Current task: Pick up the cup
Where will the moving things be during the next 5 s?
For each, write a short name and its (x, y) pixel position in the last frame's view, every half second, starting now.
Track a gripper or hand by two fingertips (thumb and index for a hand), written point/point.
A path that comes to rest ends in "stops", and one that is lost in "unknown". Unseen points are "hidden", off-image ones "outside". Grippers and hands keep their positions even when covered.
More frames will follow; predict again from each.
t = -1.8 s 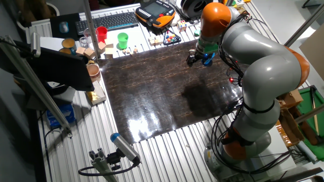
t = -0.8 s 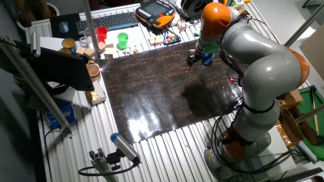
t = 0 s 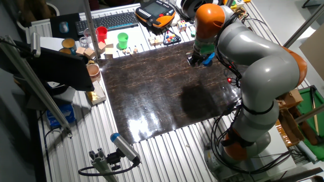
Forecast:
gripper: (192, 66)/(198, 64) (196, 65)/(196, 65) (197, 63)/(197, 63) (197, 62)/(197, 62) (199, 61)/(199, 61) (200, 61)/(200, 61) (205, 62)/(205, 62) (203, 62)/(203, 62) (202, 61)/(202, 61) (200, 60)/(200, 60) (199, 60)/(199, 60)

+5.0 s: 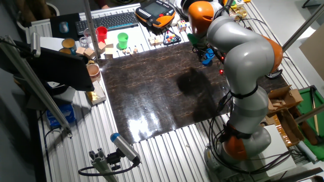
gripper: (199, 60)/(199, 60) (199, 60)/(199, 60) (199, 60)/(199, 60) (199, 59)/(199, 59) (198, 59)/(198, 59) (196, 59)/(196, 59) (195, 58)/(195, 58) (197, 57)/(198, 59) (196, 55)/(199, 61) stops

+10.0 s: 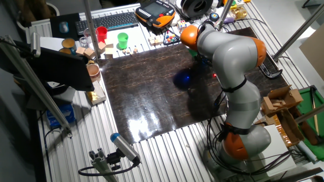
blue cup: (207, 59) (206, 59) (204, 59) (202, 59) (201, 59) (200, 59) (199, 58) (199, 57) hidden hidden hidden
human hand: outside outside outside outside outside outside outside outside outside (132, 2)/(130, 6) (126, 5)/(125, 10)
gripper: (203, 53)/(207, 59) (203, 53)/(207, 59) (202, 53)/(205, 58) (199, 51)/(205, 59) stops

